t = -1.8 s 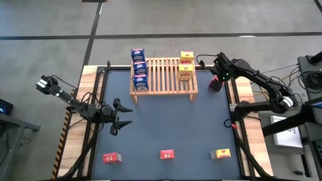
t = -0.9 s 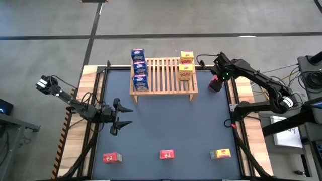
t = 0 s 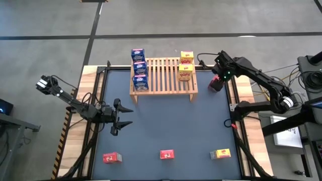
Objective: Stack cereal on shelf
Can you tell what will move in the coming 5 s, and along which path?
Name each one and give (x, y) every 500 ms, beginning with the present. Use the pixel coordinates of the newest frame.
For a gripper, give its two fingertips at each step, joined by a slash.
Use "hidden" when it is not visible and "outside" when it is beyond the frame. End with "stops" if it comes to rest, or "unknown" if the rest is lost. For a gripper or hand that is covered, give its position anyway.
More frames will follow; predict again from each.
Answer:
red cereal box: (215, 83) (216, 84) (216, 84) (216, 84) (216, 84) (216, 84) (216, 84) (215, 84) (212, 86) (207, 84) (181, 67)
robot's right gripper: (216, 82)/(220, 77) (215, 83)/(219, 78) (215, 80)/(219, 75) (216, 80)/(220, 75) (214, 83)/(220, 75) (214, 85)/(220, 78) (215, 84)/(218, 79) (217, 81)/(220, 78) (213, 84)/(215, 81) (210, 85)/(210, 81) (185, 69)/(186, 64)

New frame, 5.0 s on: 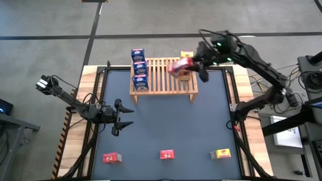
red cereal box: (181, 67) (165, 60) stops
robot's left gripper: (134, 112)/(133, 122) (134, 113)/(134, 123) (134, 113)/(134, 123) (134, 113)/(134, 123) (134, 113)/(134, 123) (135, 113)/(134, 123) (135, 113)/(134, 123) (137, 114)/(136, 124) (143, 113)/(144, 124) (145, 97)/(147, 108) (149, 128)/(147, 139)
robot's right gripper: (185, 69)/(186, 64) (169, 61)/(169, 56) (169, 62)/(169, 58) (168, 64)/(168, 58) (167, 63)/(167, 56) (170, 59)/(171, 52) (183, 83)/(183, 75) (185, 110)/(185, 101) (184, 108)/(186, 100) (184, 109)/(185, 101) (185, 123)/(185, 115)

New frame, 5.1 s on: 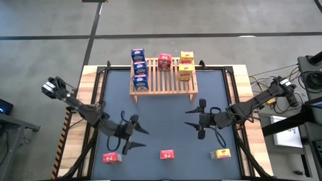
robot's left gripper: (149, 134)/(146, 144) (131, 146)/(129, 157) (111, 151)/(112, 162) (106, 149)/(108, 159) (106, 149)/(108, 161) (109, 149)/(110, 161) (106, 150)/(107, 162) (108, 151)/(108, 163) (108, 152)/(108, 164) (110, 150)/(110, 161) (110, 151)/(110, 160)

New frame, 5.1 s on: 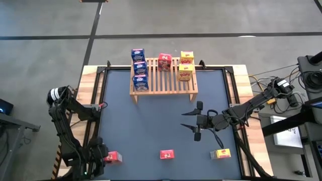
red cereal box: (112, 157) (120, 152) (130, 140) (139, 123) (144, 114) (146, 112) (146, 113) (147, 112) (150, 109) (155, 97) (161, 79)
robot's left gripper: (110, 153)/(111, 161) (116, 153)/(116, 159) (129, 137)/(129, 144) (137, 114)/(137, 122) (143, 110)/(143, 117) (145, 107)/(146, 115) (145, 109)/(145, 116) (146, 110)/(146, 118) (146, 110)/(146, 118) (139, 104)/(140, 117) (133, 107)/(133, 120)
robot's right gripper: (181, 124)/(181, 115) (180, 124)/(181, 115) (180, 128)/(180, 119) (178, 121)/(178, 112) (175, 117)/(175, 105) (156, 122)/(157, 107) (149, 120)/(149, 105) (149, 115)/(149, 107) (150, 114)/(150, 108) (156, 98)/(156, 92) (163, 77)/(163, 72)

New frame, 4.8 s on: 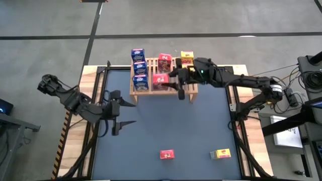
red cereal box: (161, 82) (161, 74) stops
robot's left gripper: (136, 107)/(135, 121) (130, 105)/(129, 118) stops
robot's right gripper: (162, 83)/(161, 78) (162, 75)/(163, 71) (164, 71)/(165, 67) (164, 72)/(165, 67) (165, 73)/(165, 68) (165, 73)/(165, 69) (164, 73)/(165, 69) (163, 74)/(164, 69) (162, 75)/(163, 70) (163, 74)/(164, 69) (164, 73)/(165, 68)

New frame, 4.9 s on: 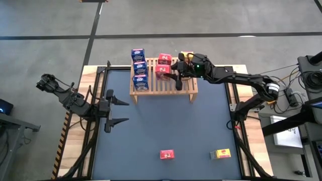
robot's right gripper: (164, 73)/(165, 69) (165, 73)/(165, 69) (163, 82)/(163, 77) (162, 78)/(163, 73) (162, 78)/(163, 74) (163, 80)/(163, 74) (163, 80)/(164, 73) (164, 79)/(165, 71) stops

